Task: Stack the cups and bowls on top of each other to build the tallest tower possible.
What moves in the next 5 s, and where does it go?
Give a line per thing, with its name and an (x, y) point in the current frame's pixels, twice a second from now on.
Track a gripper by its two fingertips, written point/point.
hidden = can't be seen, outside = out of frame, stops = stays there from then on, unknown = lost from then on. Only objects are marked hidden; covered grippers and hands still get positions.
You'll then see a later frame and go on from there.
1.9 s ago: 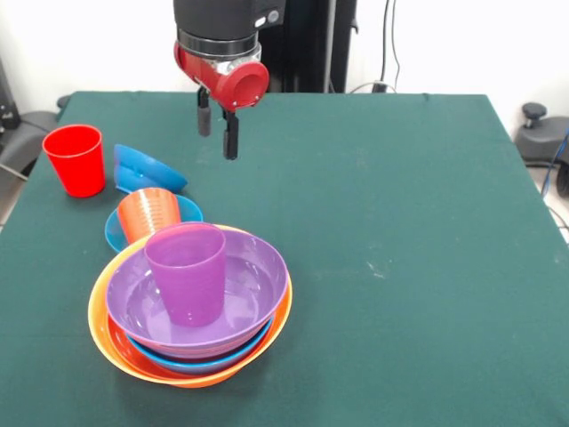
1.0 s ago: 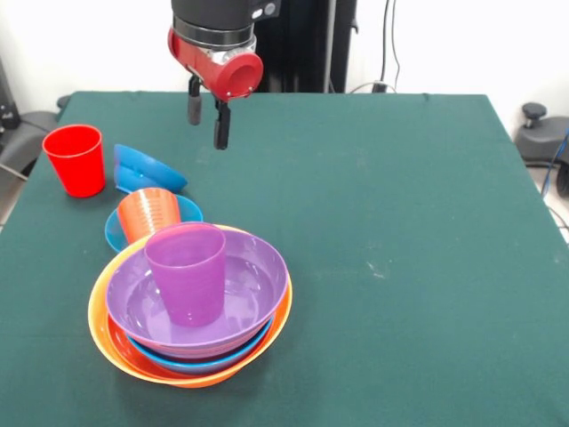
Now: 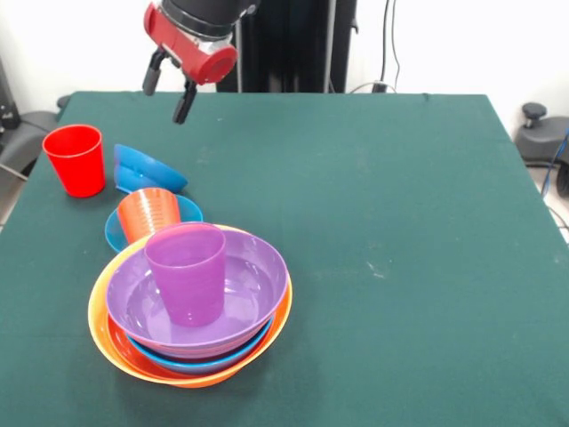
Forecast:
small blue bowl: (146, 173) (145, 174) (141, 178) (132, 183) stops
gripper: (178, 122)/(156, 101) (162, 145)/(140, 125) (154, 183)/(132, 166) (156, 197)/(135, 180) (156, 196)/(135, 179) (154, 193)/(133, 176) (144, 203)/(126, 187) (167, 190)/(150, 174) (186, 151)/(169, 133) (184, 151)/(166, 133) (179, 149)/(161, 133)

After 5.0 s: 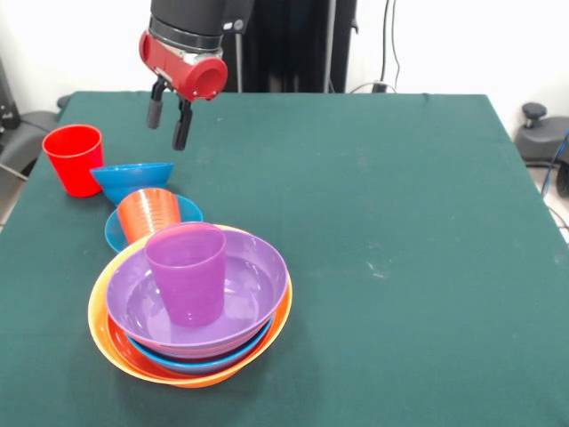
small blue bowl: (132, 183) (132, 183) (132, 183) (125, 184) (118, 183) (117, 182) (116, 181) (116, 181) (116, 181) (116, 181) (120, 179)
red cup: (76, 160) (76, 160) (76, 160) (71, 160) (57, 165) (54, 167) stops
gripper: (179, 149)/(160, 133) (181, 154)/(162, 140) (193, 169)/(173, 159) (196, 179)/(177, 170) (186, 176)/(168, 165) (177, 171)/(159, 160) (169, 166)/(150, 156) (166, 155)/(148, 142) (175, 168)/(155, 158) (174, 178)/(155, 170) (170, 173)/(149, 165)

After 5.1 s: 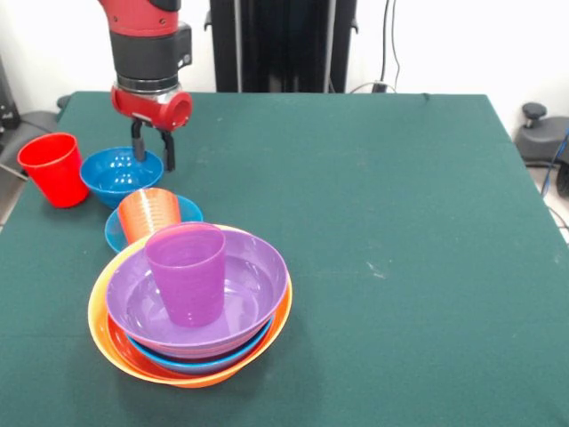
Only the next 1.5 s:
small blue bowl: (122, 178) (132, 169) (150, 160) (142, 162)
gripper: (175, 172)/(153, 165) (202, 174)/(179, 167) (217, 175)/(192, 169) (183, 178)/(158, 170)

